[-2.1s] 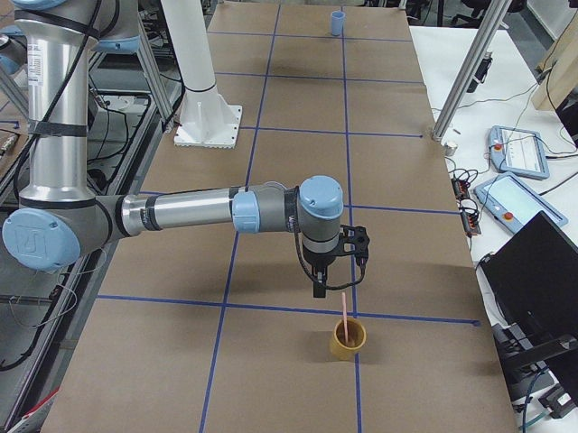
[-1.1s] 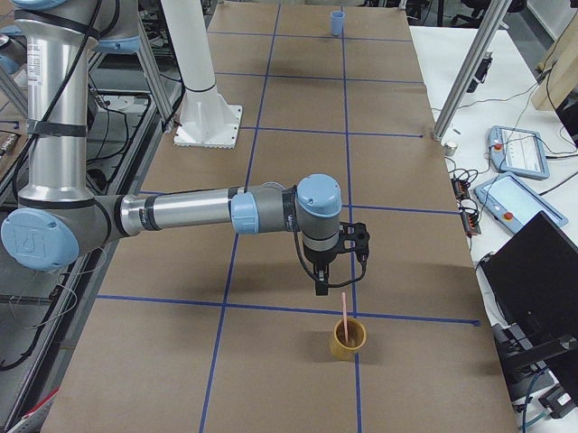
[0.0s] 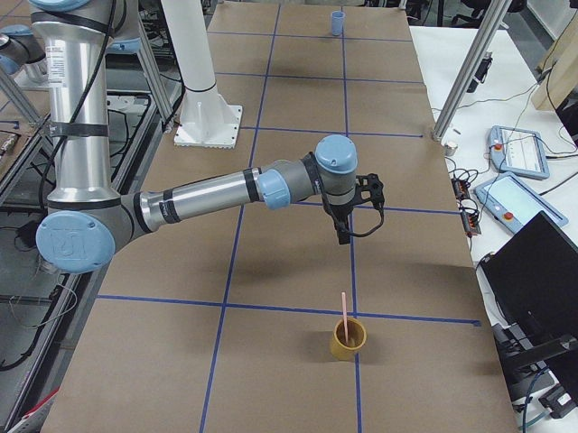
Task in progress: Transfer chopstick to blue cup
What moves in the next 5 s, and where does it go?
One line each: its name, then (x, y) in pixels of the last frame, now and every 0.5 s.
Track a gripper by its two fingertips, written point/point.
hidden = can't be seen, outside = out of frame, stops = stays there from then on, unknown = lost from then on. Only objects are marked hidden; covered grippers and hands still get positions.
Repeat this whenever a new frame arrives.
blue cup: (337, 23) (337, 23) (337, 23) (337, 23) (337, 23) (337, 23) (338, 22) (337, 32) (333, 49) (321, 76) (310, 101)
robot's left gripper: outside outside/(347, 1) (343, 14)/(339, 22) (338, 17)/(335, 25) (337, 21)/(334, 28) (336, 25)/(335, 27) (338, 23)/(338, 24) (342, 21)/(342, 22) (334, 51)/(334, 51) (317, 81)/(317, 82) (311, 105)/(311, 105)
robot's right gripper: (338, 210)/(345, 236) (337, 200)/(346, 222) stops

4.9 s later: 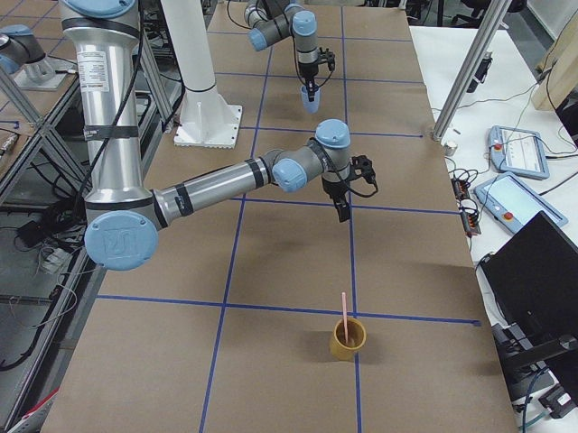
blue cup: (311, 99) (307, 112) (305, 118) stops
robot's left gripper: (312, 102)/(312, 103) (307, 118)/(307, 118) (306, 118)/(306, 122) (321, 89)/(321, 100) (357, 37)/(353, 46) outside/(364, 5) outside outside outside stops
robot's right gripper: (334, 199)/(343, 221) (334, 200)/(343, 221) (334, 200)/(343, 221) (335, 200)/(344, 221) (337, 215)/(348, 238) (329, 250)/(345, 275) (345, 273)/(366, 299) (351, 289)/(371, 311) (339, 289)/(353, 310) (335, 293)/(345, 308) (338, 300)/(341, 304)

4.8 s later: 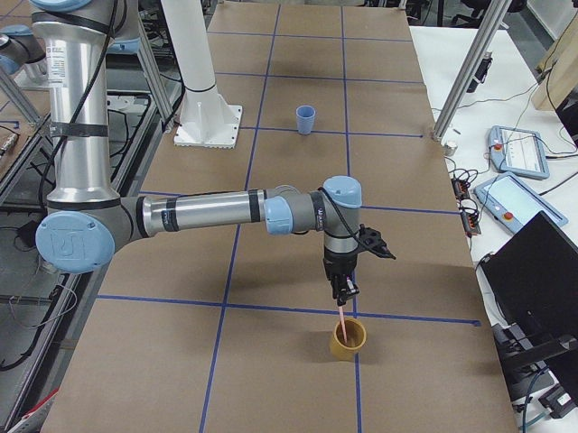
pink chopstick: (343, 322) (343, 321) (343, 320) (343, 319) (346, 319) (350, 312) (356, 292) (362, 272) (367, 238) (371, 179) (355, 134)
robot's right gripper: (337, 299)/(342, 306) (339, 298)/(342, 303) (339, 299)/(341, 302) (339, 297)/(341, 300) (342, 300)/(344, 302) (348, 296)/(350, 299) (353, 285)/(355, 287) (356, 268)/(358, 271) (363, 227)/(366, 229) (370, 164)/(372, 166) (346, 106)/(349, 108)

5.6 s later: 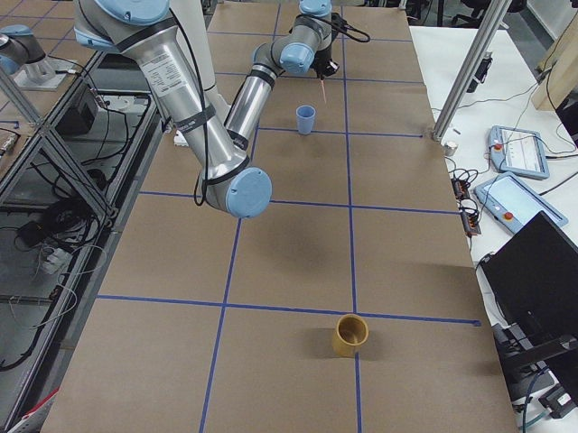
pink chopstick: (323, 88) (314, 92) (305, 96) (301, 101) (302, 109) (302, 116) stops
robot's right gripper: (319, 78)/(321, 79) (308, 75)/(310, 76) (300, 80)/(302, 81) (295, 88)/(297, 89) (296, 91)/(298, 92) (294, 88)/(306, 94) (330, 102)/(347, 114) (370, 170)/(382, 188) (360, 239)/(372, 263) (336, 268)/(345, 297) (332, 272)/(339, 302)

